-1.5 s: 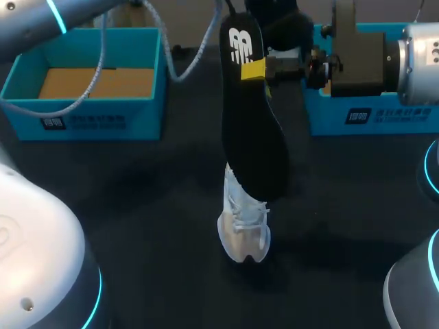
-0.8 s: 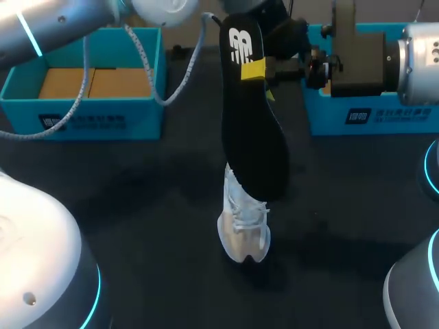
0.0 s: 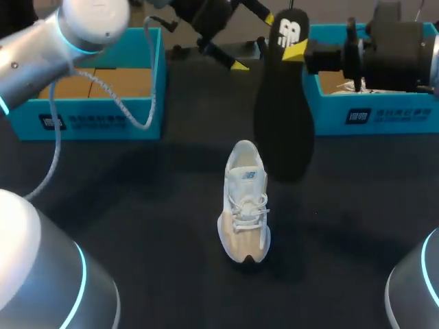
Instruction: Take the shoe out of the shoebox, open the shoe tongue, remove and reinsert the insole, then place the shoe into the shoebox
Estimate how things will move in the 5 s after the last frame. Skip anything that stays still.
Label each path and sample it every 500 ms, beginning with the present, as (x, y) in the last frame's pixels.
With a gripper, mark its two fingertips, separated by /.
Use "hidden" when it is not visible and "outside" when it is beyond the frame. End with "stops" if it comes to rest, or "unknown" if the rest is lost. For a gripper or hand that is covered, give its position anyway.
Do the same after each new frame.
black and blue insole: (285, 100) (281, 99) (277, 98) (282, 81) (287, 65) (283, 60) (273, 64) (267, 65) (264, 61) (261, 56) (259, 56)
robot's left gripper: (274, 31)/(248, 66) (259, 6)/(244, 50) (254, 6)/(245, 49) (250, 13)/(249, 56) (249, 13)/(248, 55) (257, 25)/(253, 60) (265, 31)/(263, 63) (272, 41)/(271, 58) (271, 51)/(271, 53) (262, 49)/(262, 51) (259, 48)/(259, 50)
robot's right gripper: (285, 57)/(285, 58) (301, 62)/(302, 63) (292, 60)/(292, 61) (294, 44)/(294, 45) (296, 26)/(297, 27) (291, 25)/(291, 26) (274, 31)/(274, 32) (270, 31)/(270, 32) (272, 31)/(272, 32) (280, 18)/(283, 43) (283, 15)/(287, 55)

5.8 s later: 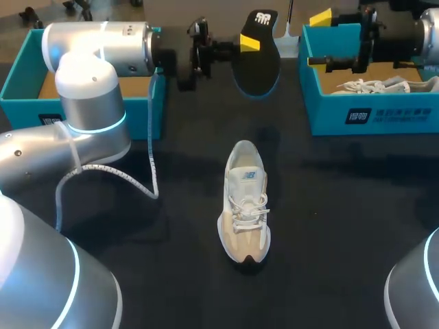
black and blue insole: (257, 56) (255, 59) (250, 53) (244, 47) (241, 40) (242, 45) (240, 56) (238, 66) (238, 73) (241, 74) (245, 75)
robot's left gripper: (259, 48)/(259, 50) (259, 48)/(259, 50) (249, 47)/(249, 50) (245, 44)/(245, 47) (242, 40)/(243, 42) (244, 39)/(244, 41) (240, 58)/(240, 59) (240, 60)/(240, 59) (240, 59)/(240, 57) (241, 59)/(241, 58) (245, 62)/(245, 61)

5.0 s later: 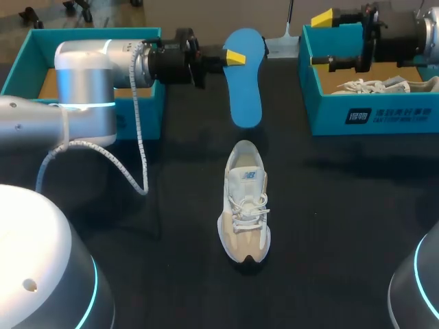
robot's right gripper: (311, 26)/(311, 60) (305, 18)/(318, 51) (282, 14)/(310, 44) (272, 16)/(308, 38) (244, 15)/(286, 28) (235, 28)/(281, 26) (223, 34)/(269, 29) (221, 34)/(267, 30) (224, 27)/(270, 26) (263, 24)/(305, 30) (280, 34)/(316, 46)

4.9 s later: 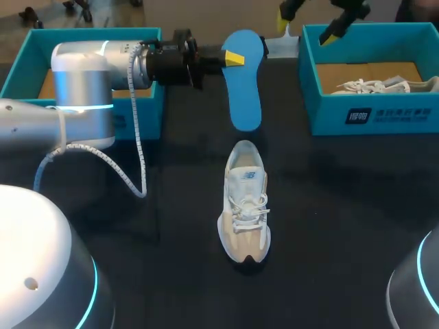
black and blue insole: (244, 78) (244, 78) (244, 78) (244, 78) (244, 78) (244, 78) (244, 77) (242, 72) (240, 68) (238, 63) (235, 56)
robot's left gripper: (244, 63)/(244, 61) (244, 63)/(244, 61) (244, 63)/(244, 61) (244, 63)/(244, 61) (244, 63)/(244, 61) (244, 63)/(244, 61) (244, 63)/(244, 61) (240, 65)/(240, 63) (240, 54)/(240, 52) (240, 52)/(240, 50) (235, 50)/(234, 49)
robot's right gripper: (280, 32)/(317, 44) (283, 33)/(314, 49) (290, 41)/(311, 60) (298, 48)/(311, 72) (299, 54)/(306, 80) stops

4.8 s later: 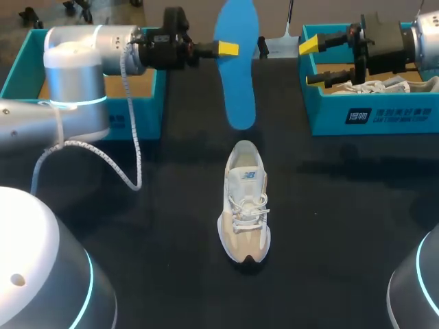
black and blue insole: (237, 60) (230, 49) (232, 41) (232, 37) (231, 40) (227, 43) (224, 46) (227, 53) (231, 59) (237, 63) (246, 62)
robot's left gripper: (238, 51)/(238, 50) (231, 47)/(231, 48) (234, 43)/(233, 45) (233, 42)/(232, 44) (231, 42)/(230, 45) (227, 40)/(227, 42) (226, 43)/(226, 46) (230, 49)/(230, 51) (232, 64)/(232, 65) (239, 62)/(239, 64) (248, 59)/(248, 61)
robot's right gripper: (300, 53)/(306, 80) (300, 53)/(306, 80) (300, 53)/(306, 80) (300, 53)/(306, 80) (300, 53)/(306, 80) (300, 53)/(306, 80) (300, 53)/(306, 80) (300, 53)/(306, 80) (297, 56)/(304, 82) (273, 57)/(283, 83) (260, 67)/(266, 85)

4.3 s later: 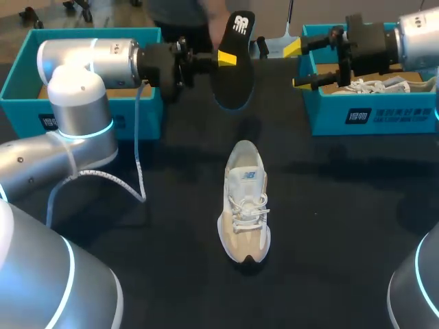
black and blue insole: (233, 63) (242, 63) (251, 62) (259, 62) (263, 63) (264, 64) (267, 63) (265, 57) (261, 58) (258, 60) (256, 65)
robot's left gripper: (236, 62)/(236, 63) (244, 60)/(244, 62) (254, 59)/(254, 60) (260, 60)/(260, 62) (263, 61)/(263, 63) (259, 51)/(258, 70) (241, 50)/(237, 78) (228, 63)/(220, 98) (223, 65)/(215, 104) (218, 80)/(209, 118) (209, 118)/(199, 152)
robot's right gripper: (283, 56)/(292, 82) (264, 62)/(272, 87) (258, 70)/(262, 83) (256, 71)/(259, 80) (258, 75)/(258, 76) (260, 76)/(260, 77) (264, 75)/(264, 76) (261, 70)/(261, 71) (261, 72)/(261, 72) (256, 80)/(256, 80) (251, 89)/(251, 88)

